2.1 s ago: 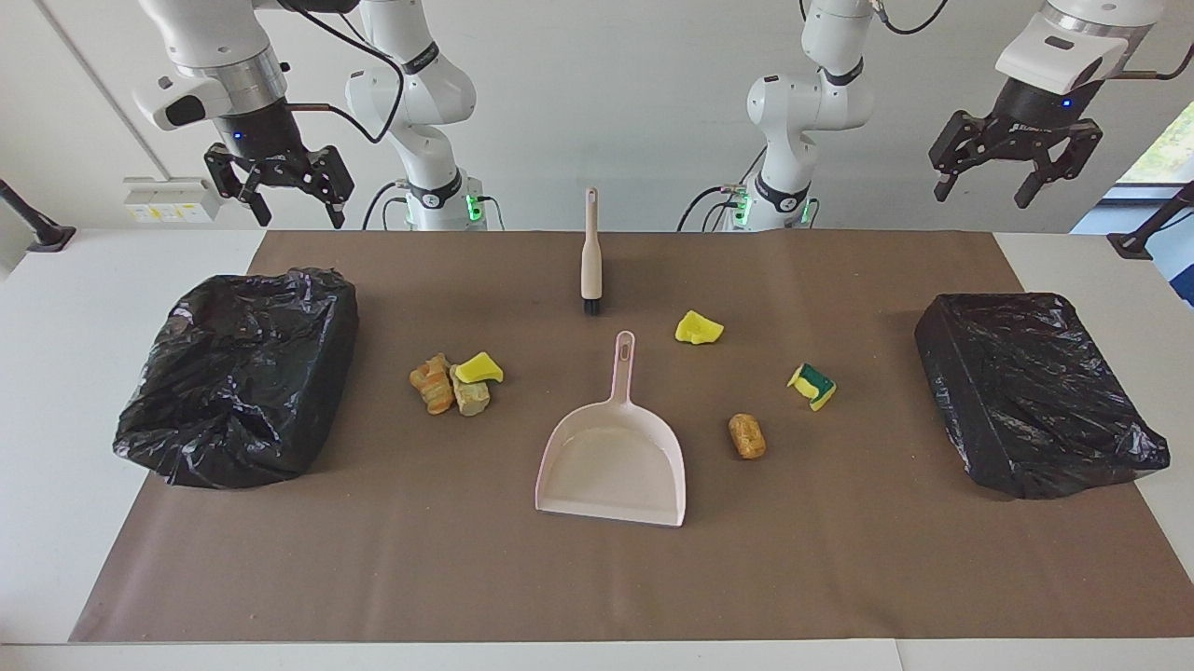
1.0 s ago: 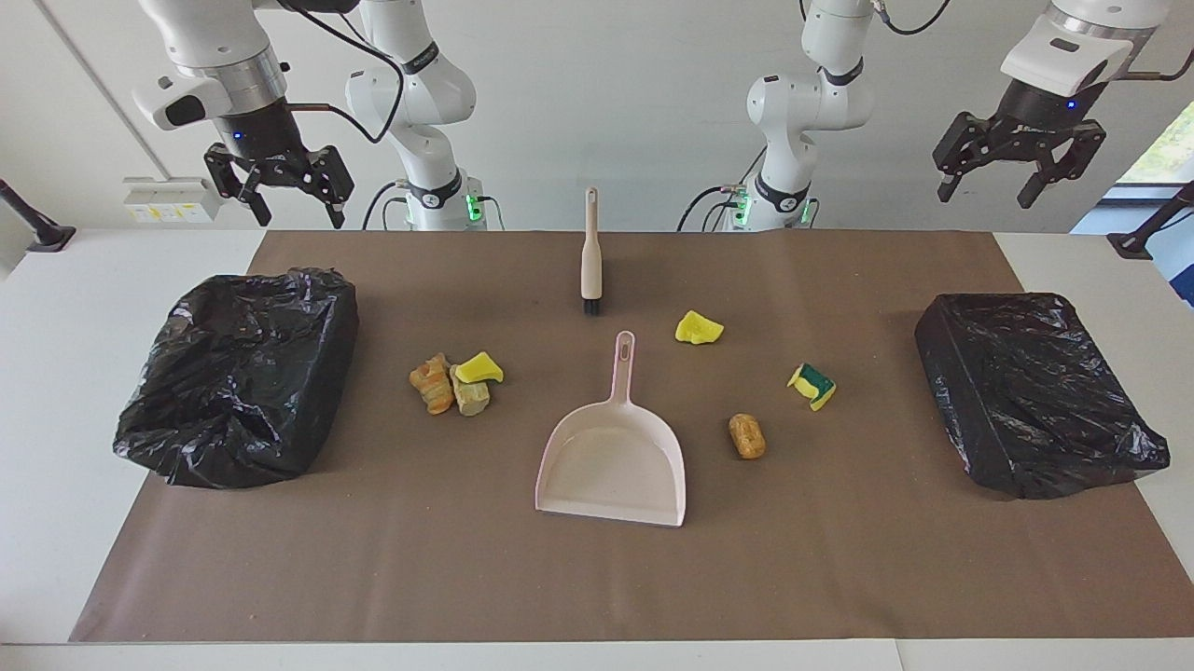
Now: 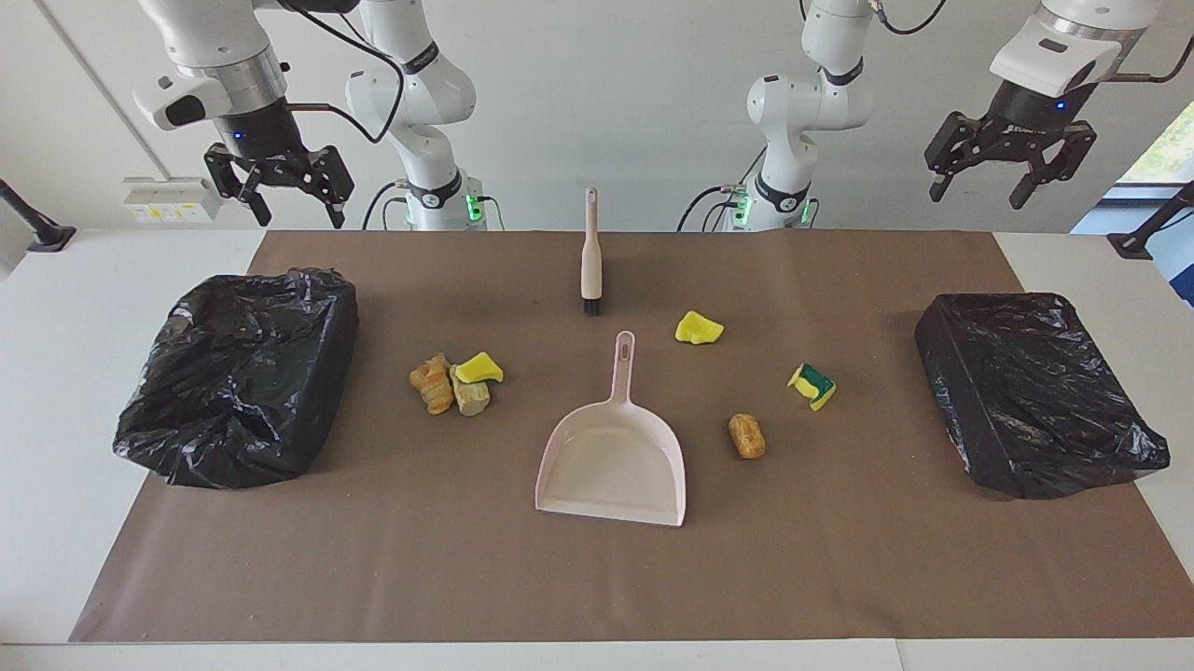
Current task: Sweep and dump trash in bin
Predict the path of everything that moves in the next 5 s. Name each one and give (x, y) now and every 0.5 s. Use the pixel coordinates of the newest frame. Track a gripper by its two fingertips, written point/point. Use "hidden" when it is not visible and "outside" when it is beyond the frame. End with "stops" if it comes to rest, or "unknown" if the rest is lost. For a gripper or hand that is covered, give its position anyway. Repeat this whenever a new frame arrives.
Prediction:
hand brush with beige handle: (591, 254) (591, 254) (591, 254) (591, 254) (591, 254) (591, 254) (591, 254) (591, 254) (589, 255) (586, 257) (614, 263)
robot's left gripper: (940, 198)/(1014, 203) (927, 197)/(1002, 204) (871, 198)/(943, 209) (809, 204)/(875, 216) (699, 215)/(756, 229) (613, 225)/(662, 237) (570, 223)/(612, 233) (568, 218)/(609, 226) (567, 218)/(607, 224) (586, 224)/(598, 225) (605, 223)/(617, 223)
robot's right gripper: (270, 223)/(338, 225) (270, 223)/(338, 225) (270, 223)/(338, 225) (270, 223)/(338, 225) (270, 223)/(338, 225) (270, 223)/(338, 225) (270, 223)/(338, 225) (271, 223)/(338, 225) (269, 203)/(334, 206) (268, 195)/(333, 198) (307, 228)/(371, 231)

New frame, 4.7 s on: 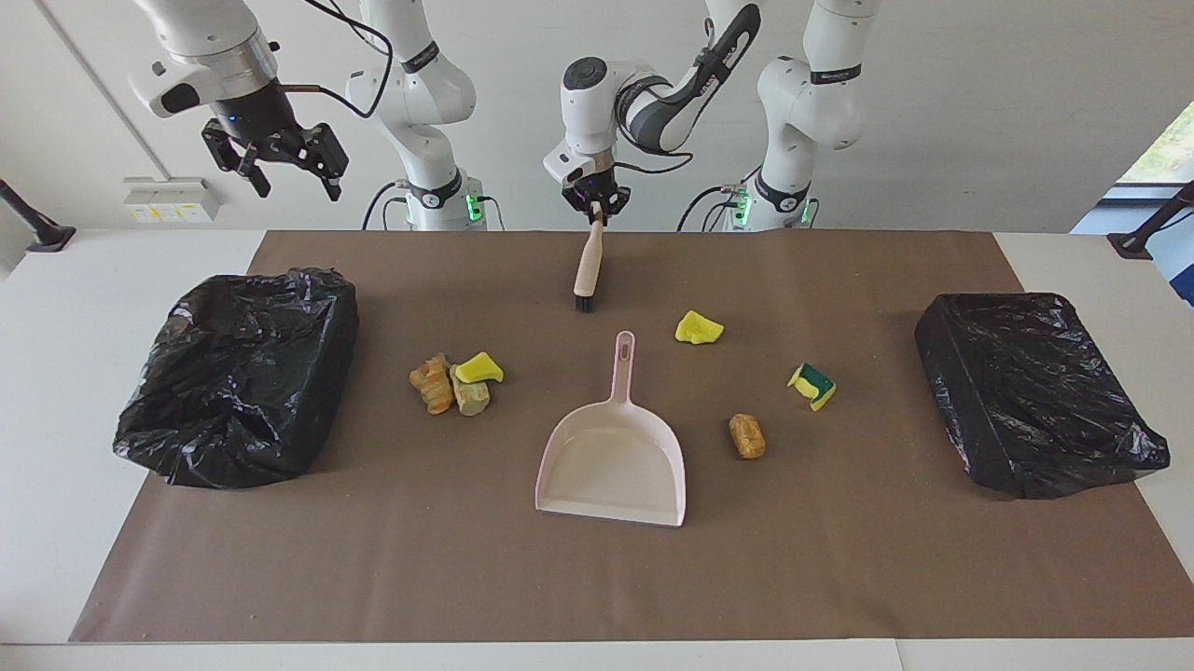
hand brush with beige handle: (591, 257) (626, 266) (696, 310) (780, 354) (854, 371) (881, 373) (863, 379) (830, 387) (770, 378) (729, 365) (676, 345)
pink dustpan: (612, 447) (612, 447) (612, 447) (612, 447) (612, 447) (613, 446) (610, 443) (605, 438) (610, 399) (614, 369) (614, 355)
green and yellow sponge piece: (812, 386) (812, 386) (812, 386) (812, 386) (812, 386) (812, 386) (803, 384) (789, 381) (739, 363) (709, 350) (687, 341)
brown bread roll: (746, 436) (746, 436) (746, 436) (746, 436) (746, 436) (746, 436) (746, 436) (746, 436) (746, 436) (720, 438) (716, 438)
robot's left gripper: (591, 223)/(603, 224) (620, 228)/(632, 227) (681, 266)/(694, 264) (757, 304)/(771, 302) (832, 330)/(846, 328) (865, 332)/(879, 330) (838, 335)/(852, 334) (811, 337)/(825, 336) (761, 328)/(775, 329) (724, 317)/(737, 318) (677, 297)/(691, 299)
robot's right gripper: (269, 194)/(334, 198) (335, 256)/(397, 262) (437, 335)/(491, 351) (537, 343)/(587, 360) (586, 359)/(637, 369) (591, 367)/(633, 372) (596, 377)/(614, 377) (569, 362)/(588, 358) (541, 351)/(552, 340) (545, 341)/(552, 329) (547, 340)/(550, 327)

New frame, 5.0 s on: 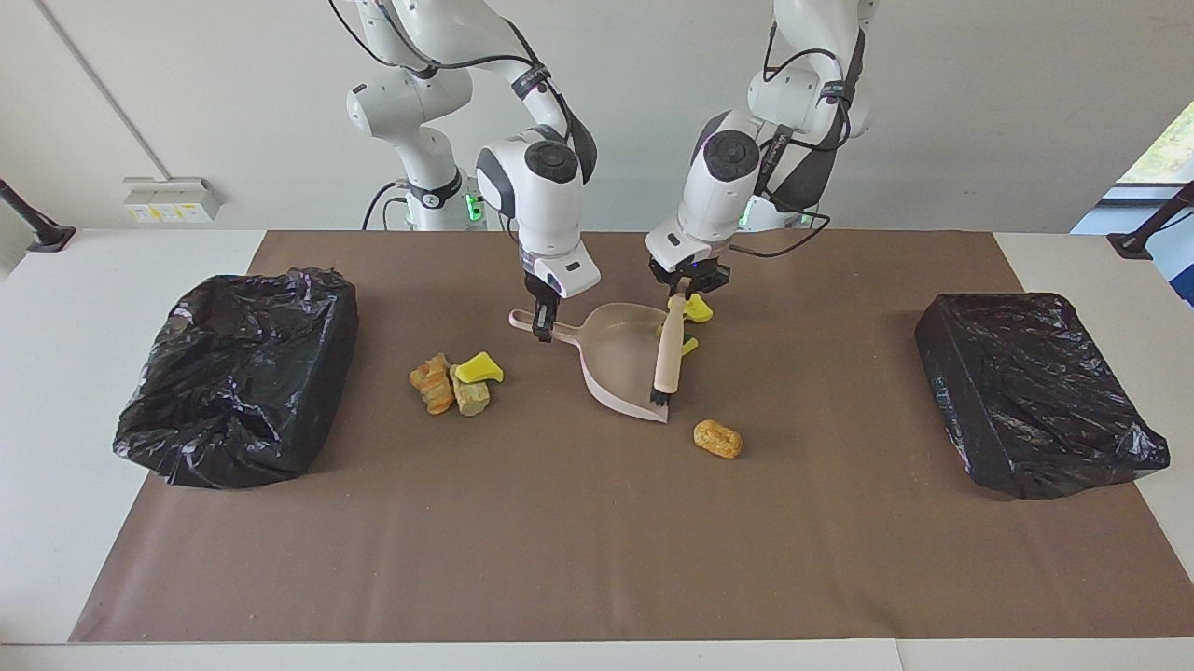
hand brush with beige handle: (670, 343) (679, 324) (699, 303) (715, 282) (696, 268) (686, 288) (674, 319) (655, 332) (650, 332) (708, 359) (749, 400)
yellow sponge piece: (690, 308) (690, 306) (690, 305) (690, 302) (690, 297) (678, 312) (660, 341) (635, 359) (613, 366) (616, 375) (621, 383)
green and yellow sponge piece: (681, 339) (674, 336) (670, 333) (670, 329) (668, 320) (650, 323) (624, 334) (608, 336) (604, 333) (609, 342) (616, 349)
robot's left gripper: (674, 295)/(687, 298) (660, 283)/(674, 286) (681, 256)/(695, 253) (688, 242)/(699, 236) (656, 243)/(665, 235) (654, 271)/(662, 263) (645, 297)/(656, 293) (631, 293)/(643, 292) (631, 279)/(644, 281) (705, 309)/(720, 310) (781, 357)/(796, 360)

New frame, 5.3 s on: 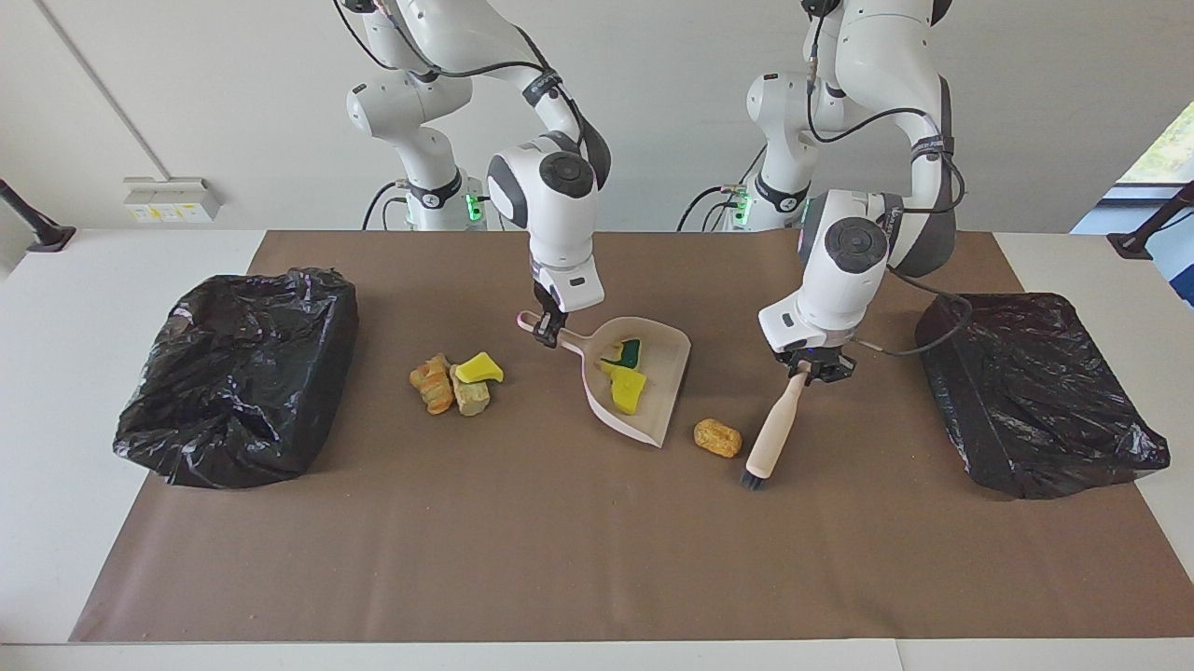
hand brush with beige handle: (776, 427) (744, 409) (695, 369) (695, 359) (709, 342) (665, 307) (621, 270) (614, 262) stops
pink dustpan: (625, 373) (625, 373) (625, 373) (623, 372) (602, 366) (518, 337) (394, 324) (280, 313) (227, 306) (218, 309) (199, 310)
yellow sponge piece: (625, 388) (625, 388) (606, 384) (604, 383) (580, 375) (489, 345) (362, 334) (256, 328) (237, 330) (258, 340) (260, 344)
green and yellow sponge piece: (621, 354) (621, 354) (620, 352) (616, 352) (597, 344) (518, 315) (400, 300) (292, 293) (255, 296) (254, 304) (259, 308)
brown bread roll: (716, 438) (695, 422) (645, 373) (640, 369) (622, 362) (538, 334) (419, 320) (313, 312) (287, 318) (308, 334) (308, 334)
robot's left gripper: (793, 376)/(807, 382) (770, 364)/(783, 372) (715, 325)/(725, 334) (719, 317)/(731, 324) (699, 295)/(713, 296) (649, 263)/(662, 262) (601, 227)/(613, 227) (601, 229)/(613, 228) (591, 237)/(617, 235) (605, 266)/(654, 269) (734, 272)/(795, 283)
robot's right gripper: (551, 346)/(558, 333) (552, 347)/(558, 334) (552, 347)/(558, 334) (552, 347)/(558, 334) (531, 335)/(539, 322) (440, 289)/(453, 276) (296, 277)/(312, 264) (172, 271)/(187, 257) (124, 278)/(131, 262) (123, 290)/(126, 273) (118, 289)/(116, 271)

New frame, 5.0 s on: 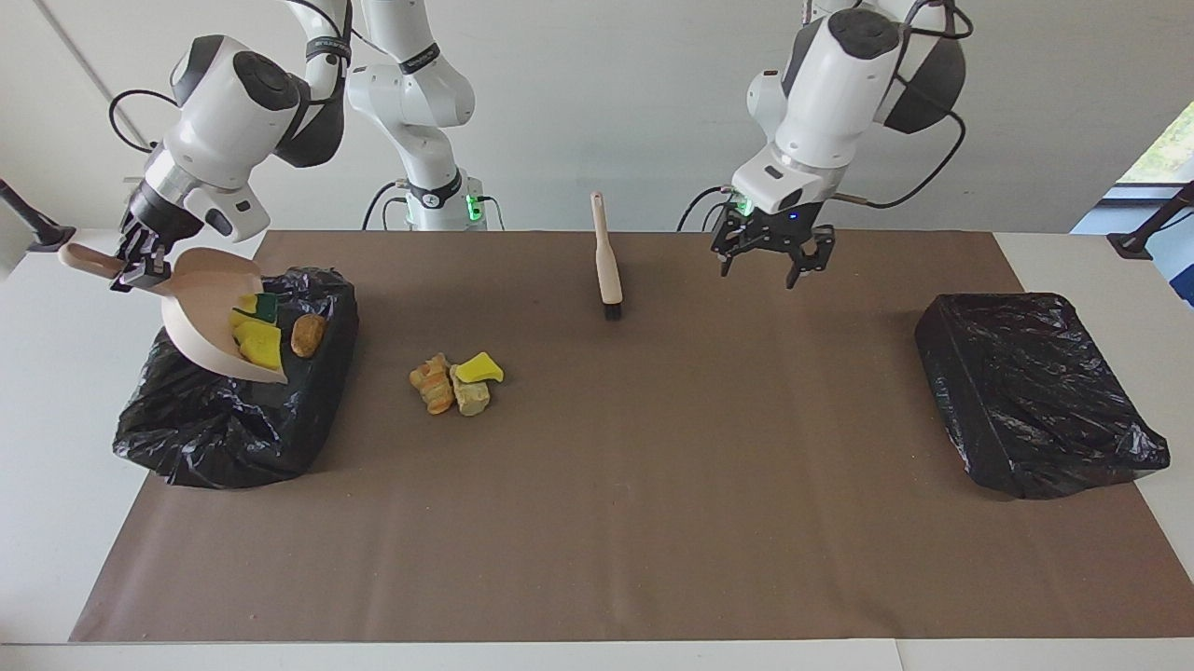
pink dustpan: (200, 309) (195, 312) (187, 308) (185, 305) (269, 326) (372, 379) (481, 428) (541, 447) (599, 454) (628, 451) (625, 451)
yellow sponge piece: (259, 343) (269, 356) (285, 373) (276, 386) stops
green and yellow sponge piece: (257, 308) (281, 314) (291, 309) (293, 309) hidden (290, 306) stops
robot's left gripper: (721, 275)/(781, 286) (877, 220)/(951, 232) (920, 214)/(995, 227) (923, 214)/(998, 227) (923, 205)/(998, 218) (921, 203)/(996, 217) (918, 201)/(993, 215) (914, 199)/(988, 212) (916, 196)/(990, 209) (899, 220)/(973, 236) (866, 259)/(939, 279)
robot's right gripper: (121, 290)/(119, 272) (113, 288)/(111, 270) (111, 277)/(109, 260) (88, 267)/(89, 251) (172, 273)/(183, 260) (295, 307)/(312, 297) (423, 354)/(443, 347) (530, 358)/(550, 357) (591, 372)/(610, 373) (610, 377)/(632, 378) (594, 353)/(645, 353)

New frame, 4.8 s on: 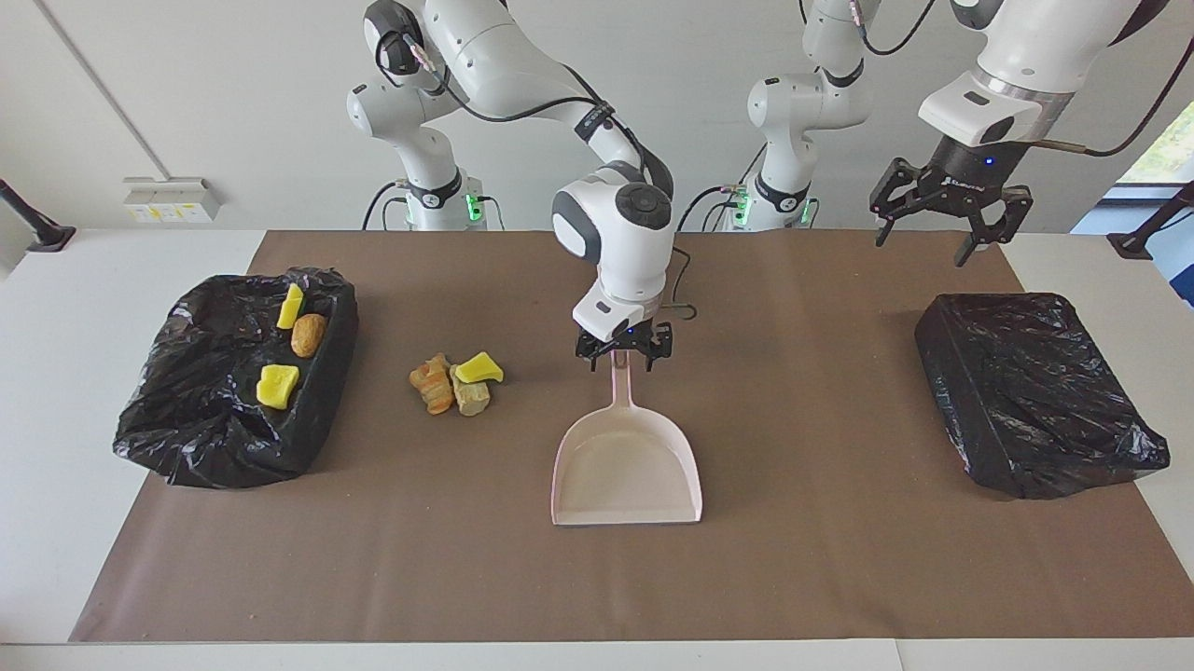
hand brush with beige handle: hidden (606, 259) (606, 259) (606, 259) (605, 261) (582, 266) (521, 287) (446, 331) (409, 352) (438, 350) (502, 343)
pink dustpan: (625, 451) (625, 451) (625, 451) (625, 451) (625, 451) (621, 453) (618, 458) (616, 456) (613, 428) (613, 402) (611, 386)
yellow sponge wedge: (480, 367) (480, 367) (480, 367) (480, 367) (480, 367) (480, 367) (480, 367) (480, 367) (480, 367) (520, 371) (593, 378)
pale bread piece: (470, 391) (470, 391) (470, 391) (470, 391) (470, 391) (470, 391) (470, 391) (470, 391) (470, 391) (506, 394) (570, 398)
small orange croissant: (437, 390) (437, 390) (437, 390) (437, 390) (437, 390) (437, 390) (437, 390) (437, 390) (437, 390) (474, 387) (542, 381)
tan pastry piece: (429, 371) (429, 371) (429, 371) (429, 371) (429, 371) (429, 371) (429, 371) (429, 371) (429, 371) (453, 368) (496, 363)
robot's left gripper: (883, 244)/(957, 262) (794, 309)/(863, 329) (736, 350)/(803, 366) (626, 382)/(685, 390) (601, 394)/(654, 399) (604, 390)/(646, 393) (617, 397)/(635, 399) (623, 394)/(640, 398) (660, 372)/(673, 383) (660, 356)/(669, 369) (660, 347)/(666, 360)
robot's right gripper: (597, 368)/(645, 368) (584, 289)/(635, 289) (580, 228)/(623, 223) (578, 225)/(619, 219) (592, 227)/(606, 226) (586, 228)/(598, 227) (524, 238)/(537, 238) (451, 278)/(465, 278) (386, 298)/(400, 298) (401, 303)/(415, 302) (475, 295)/(489, 294)

